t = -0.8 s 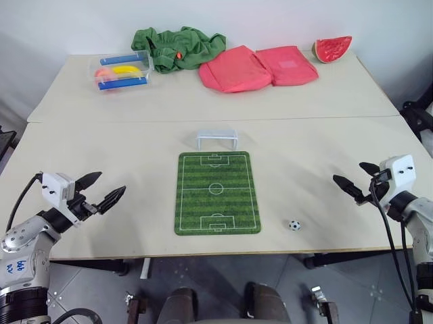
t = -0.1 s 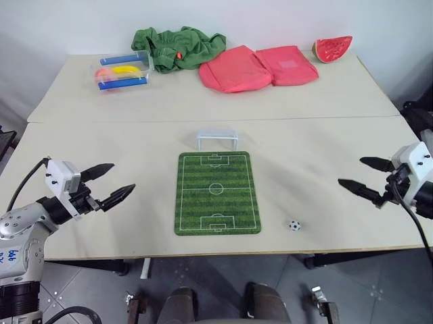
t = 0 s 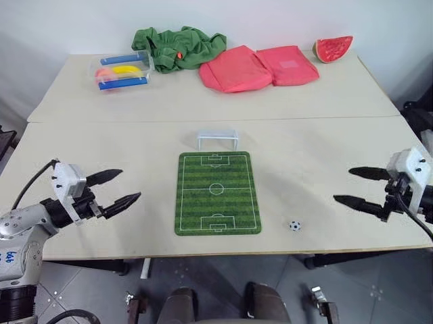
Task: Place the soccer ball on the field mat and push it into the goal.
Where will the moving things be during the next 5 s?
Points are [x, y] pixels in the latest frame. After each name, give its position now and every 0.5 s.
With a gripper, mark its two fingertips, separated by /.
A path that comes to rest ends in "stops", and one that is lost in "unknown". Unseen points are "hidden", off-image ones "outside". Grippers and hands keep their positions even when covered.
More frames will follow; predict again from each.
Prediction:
small black-and-white soccer ball: [294, 225] [294, 225] [294, 224] [279, 218] [241, 211] [216, 213] [215, 217] [215, 221] stops
left gripper: [123, 171]/[141, 192] [139, 179]/[152, 205] [134, 190]/[147, 216] [134, 192]/[147, 218] [138, 187]/[150, 215] [141, 191]/[152, 220] [140, 189]/[152, 218] [139, 188]/[152, 216] [140, 186]/[153, 215] [142, 184]/[155, 213] [144, 182]/[156, 211]
right gripper: [348, 171]/[333, 196] [298, 202]/[302, 238] [286, 208]/[290, 235] [267, 210]/[270, 225] [230, 206]/[233, 218] [206, 209]/[209, 219] [206, 213]/[209, 223] [205, 217]/[208, 227] [206, 218]/[209, 227] [207, 219]/[210, 226] [208, 220]/[210, 224]

